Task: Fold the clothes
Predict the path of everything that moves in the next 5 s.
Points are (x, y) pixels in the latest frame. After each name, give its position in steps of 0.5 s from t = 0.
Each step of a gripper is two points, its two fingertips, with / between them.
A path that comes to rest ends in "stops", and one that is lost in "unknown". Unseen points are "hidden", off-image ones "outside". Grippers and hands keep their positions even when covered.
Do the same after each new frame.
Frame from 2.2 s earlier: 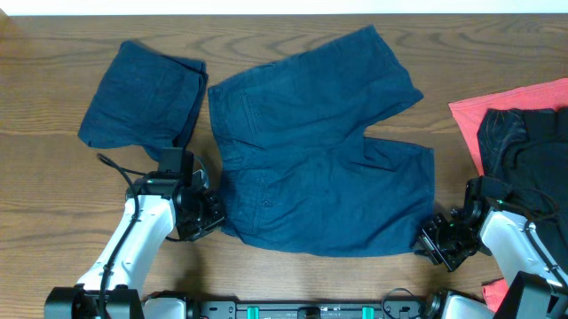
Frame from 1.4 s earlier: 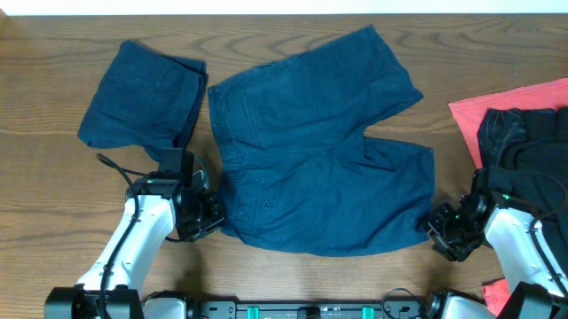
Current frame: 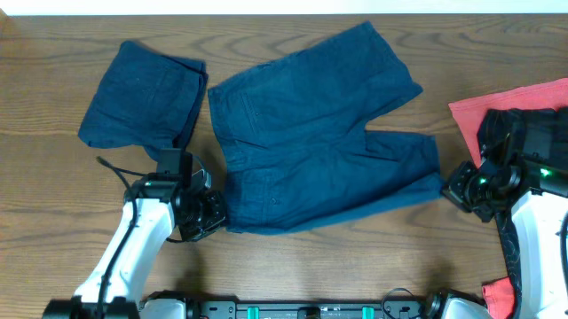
dark blue shorts: (318, 138) (317, 134) (312, 152) (325, 154) (335, 156) (335, 156) (327, 147) (321, 144) (316, 140) stops
robot's left gripper: (228, 221)/(229, 221) (226, 203)/(226, 203) (228, 245)/(229, 245) (207, 216)/(208, 216) (251, 209)/(260, 209) (293, 207)/(294, 207) (252, 184)/(253, 184) (241, 166)/(253, 163) (289, 218)/(306, 228) (296, 250)/(312, 268) (298, 258)/(299, 259)
robot's right gripper: (444, 188)/(444, 188) (443, 166)/(443, 166) (482, 147)/(482, 147) (462, 76)/(462, 76) (421, 74)/(421, 74) (417, 83)/(417, 83) (424, 79)/(424, 79) (426, 104)/(426, 104) stops

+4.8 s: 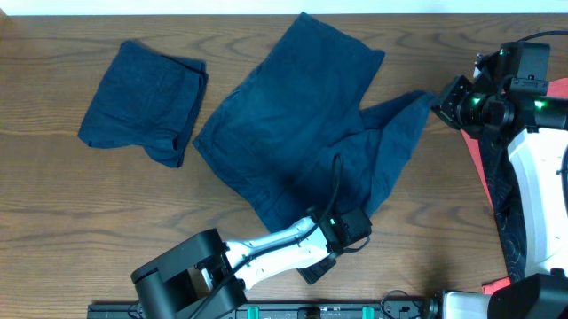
dark blue shorts: (312, 138) (315, 140) (337, 162) (332, 161) (327, 159) (322, 158) (317, 159) (311, 161) stops
robot's left gripper: (295, 252)/(308, 269) (307, 263)/(308, 264) (305, 277)/(306, 279) (262, 233)/(263, 233) (242, 223)/(244, 224) (215, 223)/(240, 224) (276, 194)/(289, 197) (258, 210)/(263, 212) (230, 169)/(235, 170) (238, 188)/(249, 189) (236, 210)/(249, 210)
robot's right gripper: (430, 103)/(430, 103) (446, 104)/(446, 104) (496, 84)/(496, 84) (412, 44)/(412, 44) (371, 54)/(371, 54) (357, 56)/(369, 61) (388, 123)/(391, 125) (426, 179)/(426, 179) (410, 95)/(420, 98) (367, 99)/(379, 99) (369, 103)/(369, 103)

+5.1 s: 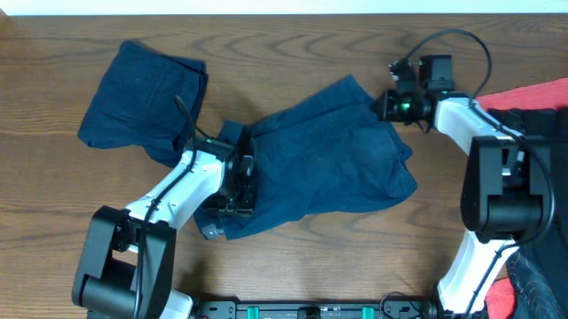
dark blue shorts: (307, 162) (318, 154) (330, 146) (332, 144) (332, 144) (332, 144) (331, 148) (330, 149) stops
robot's left gripper: (234, 212)/(249, 213) (201, 193)/(216, 193) (178, 192)/(193, 190) (216, 165)/(232, 163) (241, 175)/(244, 174) (241, 165)/(242, 165) (228, 170)/(229, 170) (202, 169)/(213, 165) (235, 196)/(246, 193) (240, 200)/(242, 200) (216, 192)/(217, 192)
robot's right gripper: (378, 106)/(378, 106) (403, 111)/(403, 111) (400, 80)/(417, 84) (420, 139)/(432, 147) (420, 146)/(433, 154) (414, 143)/(431, 151) (421, 164)/(421, 164) (416, 165)/(423, 169) (419, 159)/(429, 164) (412, 172)/(413, 173) (415, 184)/(415, 184)

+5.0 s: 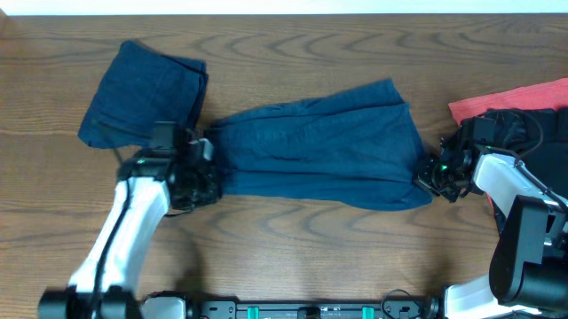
dark blue shorts: (327, 150) (328, 154) (329, 156) stops
robot's left gripper: (216, 192)/(217, 192) (201, 198)/(210, 196) (230, 174)/(242, 173) (216, 187)/(219, 186) (219, 171)/(236, 170) (235, 187)/(254, 185) (237, 192)/(255, 190) stops
robot's right gripper: (415, 184)/(415, 184) (415, 184)/(423, 190) (413, 150)/(416, 152) (407, 202)/(407, 202) (407, 145)/(421, 150) (403, 111)/(420, 120) (404, 102)/(407, 104) (406, 104)/(421, 111) (403, 116)/(414, 122) (394, 106)/(394, 106) (411, 112)/(416, 114)

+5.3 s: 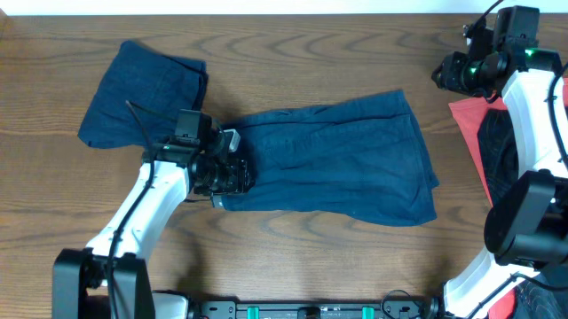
dark blue shorts: (330, 160) (330, 160) (339, 155) (344, 152) (342, 152) (335, 155) (327, 157) (326, 157) (326, 157) (330, 158) (335, 159)
robot's left gripper: (233, 183)/(254, 182) (231, 182)/(256, 181) (229, 188)/(254, 187) (227, 201)/(251, 200) (241, 196)/(246, 196) (225, 201)/(227, 201) (202, 177)/(224, 175) (235, 152)/(248, 153) (222, 143)/(233, 143) (208, 134)/(228, 132) (253, 178)/(267, 179)
robot's right gripper: (433, 77)/(450, 81) (397, 113)/(407, 116) (403, 109)/(403, 109) (421, 99)/(421, 99) (423, 102)/(423, 102) (419, 94)/(421, 95) (417, 125)/(435, 134) (401, 177)/(416, 184) (418, 195)/(425, 199) (421, 163)/(430, 167) (374, 108)/(376, 109)

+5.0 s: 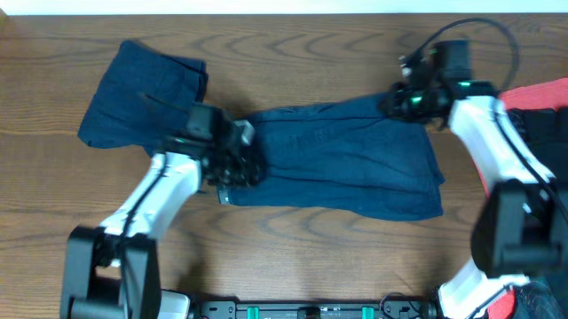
dark blue shorts: (335, 159) (332, 161) (328, 164) (327, 165) (327, 165) (328, 166) (325, 172) (277, 168) (277, 169) (291, 172) (290, 174)
robot's left gripper: (253, 178)/(267, 179) (252, 199)/(267, 200) (241, 205)/(257, 205) (203, 179)/(235, 169) (195, 191)/(226, 176) (228, 178)/(249, 167) (239, 195)/(240, 194) (200, 145)/(202, 145) (275, 153)/(278, 153) (285, 160)/(323, 159) (253, 142)/(293, 136)
robot's right gripper: (374, 108)/(376, 109) (375, 108)/(376, 109) (423, 106)/(426, 108) (369, 125)/(373, 127) (356, 170)/(358, 170) (358, 171)/(358, 171) (359, 173)/(359, 173) (389, 133)/(389, 133) (388, 140)/(388, 140) (376, 167)/(376, 167) (371, 160)/(371, 160)

